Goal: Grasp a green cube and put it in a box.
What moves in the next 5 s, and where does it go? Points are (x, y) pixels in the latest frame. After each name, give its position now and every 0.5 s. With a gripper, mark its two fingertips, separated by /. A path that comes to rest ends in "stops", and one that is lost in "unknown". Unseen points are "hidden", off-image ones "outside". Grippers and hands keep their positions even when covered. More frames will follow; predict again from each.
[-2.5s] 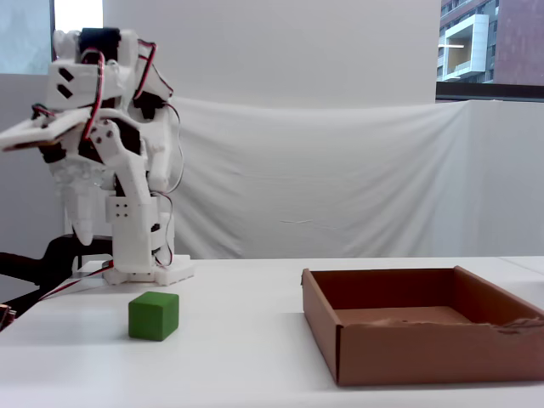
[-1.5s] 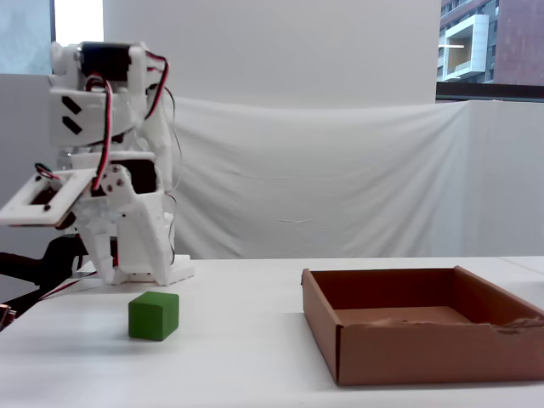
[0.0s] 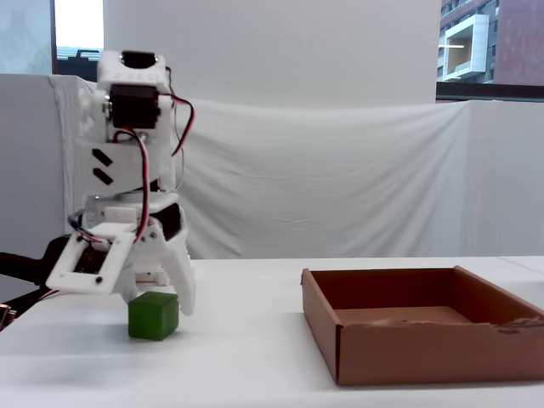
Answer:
green cube: (154, 316) (154, 316) (154, 316) (154, 316) (154, 316) (153, 316) (152, 315) (156, 302) (161, 286) (188, 244) (225, 215)
white gripper: (136, 310)/(188, 314) (135, 299)/(186, 302) (130, 298)/(180, 302) (127, 301)/(175, 307) (128, 302)/(174, 309) (130, 304)/(173, 311) (132, 306)/(173, 312) (135, 293)/(177, 300) (138, 278)/(182, 283) (165, 238)/(212, 237) (202, 211)/(251, 204)

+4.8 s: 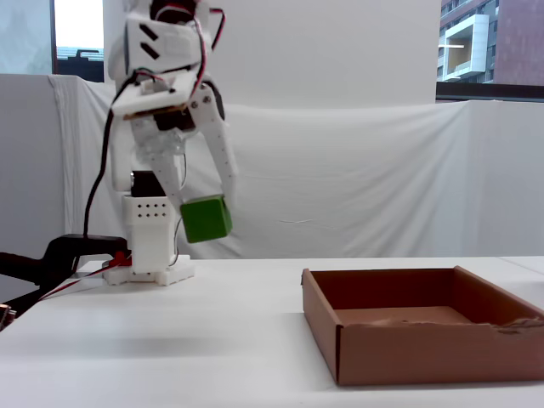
green cube: (206, 218) (257, 219) (310, 227) (327, 250) (343, 272) (353, 291) (355, 306) (355, 313) stops
white gripper: (183, 213)/(231, 208) (234, 215)/(282, 207) (287, 225)/(334, 216) (305, 247)/(350, 238) (322, 270)/(366, 261) (332, 289)/(375, 282) (335, 297)/(378, 291) (324, 284)/(371, 278) (254, 249)/(302, 241) (159, 227)/(208, 217) (117, 251)/(167, 244)

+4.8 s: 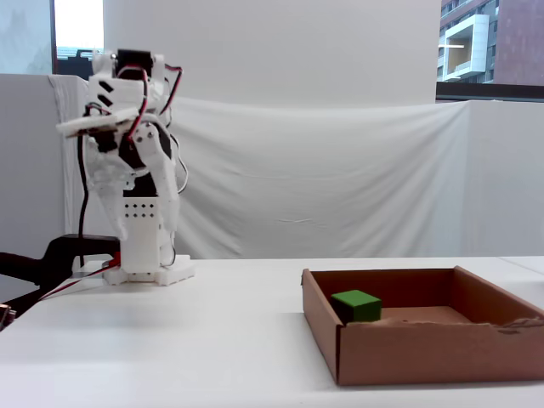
white gripper: (124, 240)/(173, 231) (109, 270)/(157, 266) (105, 288)/(149, 284) (105, 292)/(147, 286) stops

